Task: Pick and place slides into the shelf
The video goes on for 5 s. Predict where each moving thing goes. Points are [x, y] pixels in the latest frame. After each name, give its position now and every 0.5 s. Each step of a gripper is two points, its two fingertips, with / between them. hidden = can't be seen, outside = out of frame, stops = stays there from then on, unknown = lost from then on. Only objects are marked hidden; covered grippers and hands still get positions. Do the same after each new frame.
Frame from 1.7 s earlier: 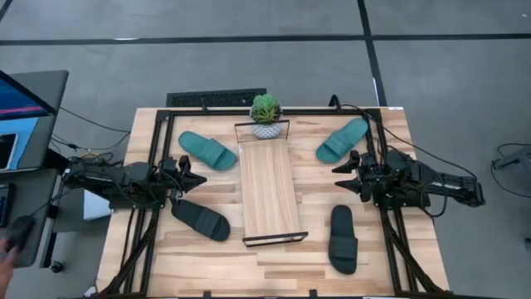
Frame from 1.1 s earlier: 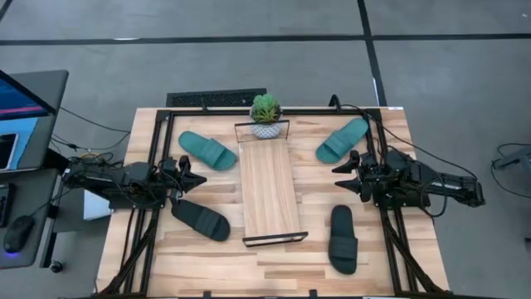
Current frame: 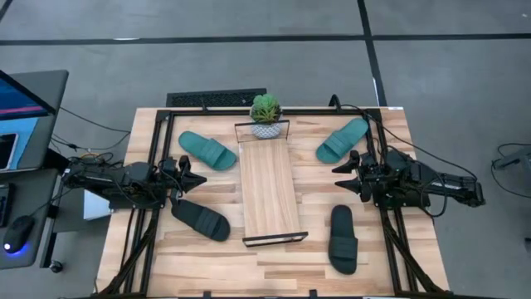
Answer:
robot's left gripper: [206, 180]/[206, 180] [206, 170]/[206, 170] [202, 156]/[202, 156] [200, 152]/[200, 152] [191, 140]/[191, 140] [181, 138]/[181, 138] [181, 141]/[181, 141] [175, 127]/[175, 127] [183, 136]/[183, 136] [178, 125]/[178, 125] [176, 143]/[176, 143]
robot's right gripper: [334, 183]/[331, 172] [334, 183]/[332, 172] [340, 174]/[336, 161] [418, 157]/[408, 139] [382, 138]/[377, 125] [382, 138]/[377, 125] [382, 138]/[377, 125] [384, 138]/[379, 125] [375, 141]/[371, 128] [356, 147]/[352, 136] [356, 147]/[352, 136]

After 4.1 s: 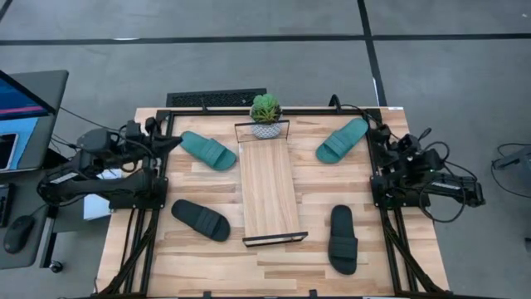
robot's left gripper: [183, 138]/[183, 138] [172, 126]/[172, 126] [177, 146]/[177, 146] [195, 150]/[195, 150] [204, 155]/[204, 155] [199, 154]/[204, 158] [199, 158]/[205, 163] [195, 151]/[201, 156] [196, 153]/[202, 159] [197, 153]/[203, 159] [201, 155]/[206, 161]
robot's right gripper: [370, 142]/[366, 130] [356, 147]/[352, 136] [356, 147]/[352, 136] [354, 147]/[351, 137] [354, 147]/[351, 137] [352, 150]/[349, 139] [351, 155]/[347, 144] [350, 159]/[345, 147] [350, 165]/[344, 153] [351, 172]/[344, 159] [350, 180]/[341, 168]

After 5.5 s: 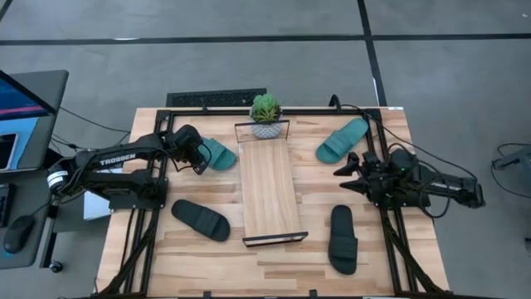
green slide sandal: [207, 150] [207, 150] [207, 150] [206, 147] [196, 139] [180, 127] [184, 128] [204, 142] [223, 153] [239, 150] [241, 148]
robot's left gripper: [199, 153]/[205, 159] [198, 153]/[204, 159] [206, 154]/[211, 160] [207, 160]/[207, 160] [201, 147]/[201, 147] [185, 137]/[185, 137] [201, 137]/[201, 137] [208, 170]/[208, 170] [214, 169]/[214, 169] [226, 165]/[226, 165] [228, 162]/[228, 162]
robot's right gripper: [339, 185]/[333, 174] [338, 177]/[333, 167] [339, 177]/[334, 168] [339, 177]/[334, 167] [338, 177]/[334, 167] [337, 170]/[334, 161] [338, 161]/[335, 153] [339, 158]/[336, 153] [347, 148]/[342, 142] [329, 138]/[332, 123] [315, 125]/[317, 113]

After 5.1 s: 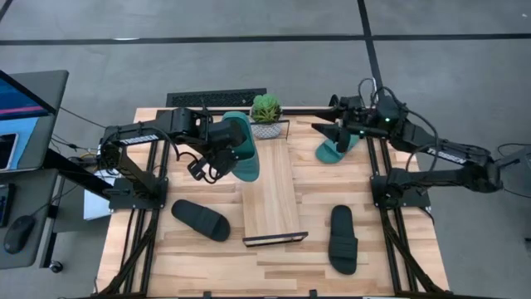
green slide sandal: [241, 147] [239, 149] [239, 153] [242, 155] [242, 154] [242, 154] [241, 154] [240, 153] [241, 151] [242, 150] [251, 122]
robot's left gripper: [228, 162]/[228, 162] [224, 164]/[224, 164] [224, 167]/[224, 167] [227, 167]/[227, 167] [227, 167]/[227, 167] [227, 167]/[227, 167] [226, 167]/[226, 167] [226, 167]/[226, 167] [229, 165]/[228, 165] [232, 158]/[227, 163] [230, 140]/[224, 153]
robot's right gripper: [310, 125]/[312, 114] [289, 122]/[291, 109] [279, 125]/[277, 115] [259, 131]/[257, 119] [253, 128]/[250, 115] [248, 130]/[246, 114] [243, 139]/[241, 124] [243, 126]/[243, 123] [244, 125]/[244, 122] [245, 125]/[245, 123] [248, 106]/[249, 104]

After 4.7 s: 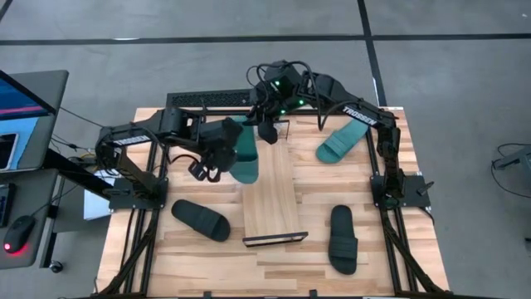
green slide sandal: [242, 149] [256, 104] [276, 68] [299, 62] [309, 83] [308, 106] [298, 126] [294, 138] [285, 142] [277, 146] [269, 149]
robot's left gripper: [232, 151]/[226, 160] [223, 133]/[220, 147] [201, 123]/[202, 137] [178, 105]/[185, 117] [166, 106]/[174, 116] stops
robot's right gripper: [244, 124]/[244, 121] [259, 85]/[260, 83] [308, 38]/[310, 36] [338, 42]/[339, 41] [350, 67]/[352, 67] [343, 95]/[344, 96] [331, 118]/[331, 119] [329, 134]/[329, 135] [321, 143]/[322, 144] [310, 145]/[310, 146] [299, 143]/[299, 144]

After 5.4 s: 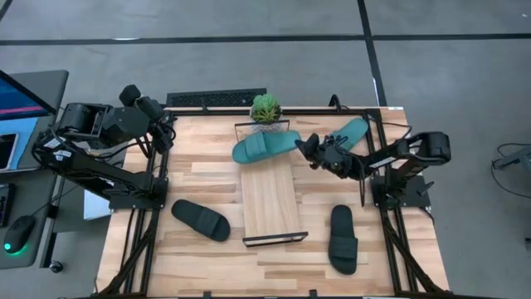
robot's left gripper: [169, 107]/[176, 118] [169, 107]/[176, 118] [169, 107]/[176, 118] [169, 107]/[176, 118] [170, 109]/[177, 121] [170, 109]/[177, 121] [170, 109]/[177, 121] [170, 109]/[177, 121] [170, 109]/[177, 121] [165, 107]/[172, 118] [178, 117]/[185, 127]
robot's right gripper: [296, 141]/[296, 142] [295, 140]/[295, 141] [294, 143]/[295, 144] [295, 145]/[296, 147] [293, 145]/[296, 149] [292, 145]/[296, 151] [290, 145]/[294, 151] [297, 146]/[303, 151] [311, 142]/[317, 146] [332, 127]/[336, 127] [367, 114]/[373, 105]

